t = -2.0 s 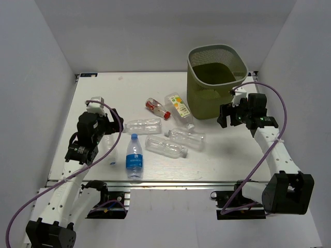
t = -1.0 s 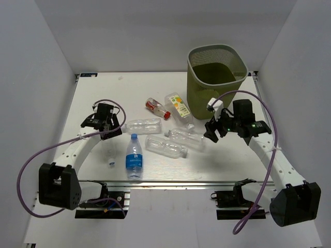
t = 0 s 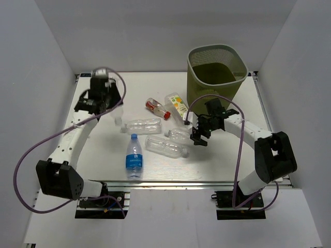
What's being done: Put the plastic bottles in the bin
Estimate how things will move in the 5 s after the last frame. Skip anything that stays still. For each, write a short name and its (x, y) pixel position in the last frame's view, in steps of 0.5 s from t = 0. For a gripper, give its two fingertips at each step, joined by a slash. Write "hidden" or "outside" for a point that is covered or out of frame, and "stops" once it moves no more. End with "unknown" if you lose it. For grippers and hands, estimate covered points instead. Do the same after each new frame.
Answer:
small clear plastic bottle: (116, 107) (150, 95) (184, 84) hidden hidden hidden hidden hidden hidden hidden hidden
clear plastic bottle: (185, 137) (185, 136) (185, 135) (186, 125) (190, 70) hidden hidden hidden hidden hidden hidden
blue-label water bottle: (134, 158) (134, 158) (134, 158) (134, 158) (134, 158) (134, 158) (133, 158) (145, 119) (180, 64) (205, 51) (220, 79)
clear plastic bottle: (165, 147) (165, 148) (165, 150) (166, 150) (171, 143) (173, 140) (173, 140) (174, 136) (173, 137) (172, 137) (170, 136)
robot's left gripper: (112, 104)/(122, 101) (166, 33)/(173, 34) (210, 45)/(216, 47) (182, 44)/(198, 46) (114, 93)/(133, 89) (123, 145)/(140, 141) (124, 160)/(140, 158) (144, 115)/(151, 114) (180, 46)/(187, 46) (201, 41)/(216, 42) (145, 70)/(165, 70)
robot's right gripper: (194, 144)/(195, 129) (197, 147)/(198, 142) (199, 154)/(200, 146) (200, 141)/(202, 132) (197, 90)/(204, 81) (200, 66)/(216, 56) (195, 98)/(200, 84) (185, 148)/(184, 133) (185, 151)/(187, 137) (184, 145)/(188, 131) (178, 143)/(181, 129)

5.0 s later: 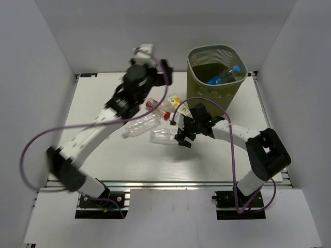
blue-label water bottle: (220, 79) (211, 89) stops
clear plastic bottle: (170, 136) (169, 135) (169, 111) (186, 65) (206, 73) (204, 78) stops
clear plastic bottle: (142, 126) (141, 123) (140, 125) (139, 125) (140, 124) (148, 109) (181, 37) (211, 55) (225, 80) stops
robot's left gripper: (152, 67)/(172, 68) (123, 123)/(141, 123) (121, 125)/(139, 126) (129, 124)/(145, 130) (134, 115)/(148, 123) (143, 116)/(150, 120) (178, 24)/(188, 29) (208, 54)/(218, 56) (173, 51)/(190, 56) (133, 100)/(150, 102) (130, 104)/(147, 105)
robot's right gripper: (179, 144)/(182, 129) (172, 140)/(174, 128) (177, 124)/(178, 114) (189, 74)/(198, 66) (201, 70)/(217, 60) (202, 88)/(204, 86) (201, 132)/(204, 126) (200, 140)/(206, 128) (186, 128)/(195, 119) (181, 127)/(192, 120) (185, 129)/(191, 125)

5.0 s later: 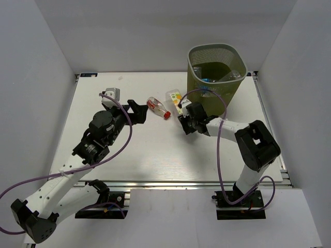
juice bottle with fruit label: (178, 108) (182, 108) (182, 107) (182, 106) (181, 94) (197, 66) (208, 70) (217, 74) stops
small red-capped bottle: (158, 107) (158, 107) (158, 107) (158, 107) (158, 107) (158, 107) (158, 107) (158, 107) (158, 107) (162, 94) (189, 31)
robot's left gripper: (130, 105)/(147, 105) (133, 109)/(149, 109) (136, 114)/(152, 114) (138, 121)/(153, 121) (147, 126)/(161, 124) (146, 122)/(160, 119) (155, 102)/(169, 96) (155, 108)/(169, 101) (151, 114)/(164, 107) (151, 110)/(161, 107) (186, 22)/(198, 22)
robot's right gripper: (185, 129)/(191, 125) (188, 122)/(195, 117) (192, 117)/(198, 110) (193, 120)/(199, 113) (194, 109)/(200, 102) (204, 83)/(213, 76) (209, 81)/(228, 70) (211, 84)/(231, 73) (209, 99)/(228, 88) (217, 100)/(217, 100) (202, 155)/(204, 147)

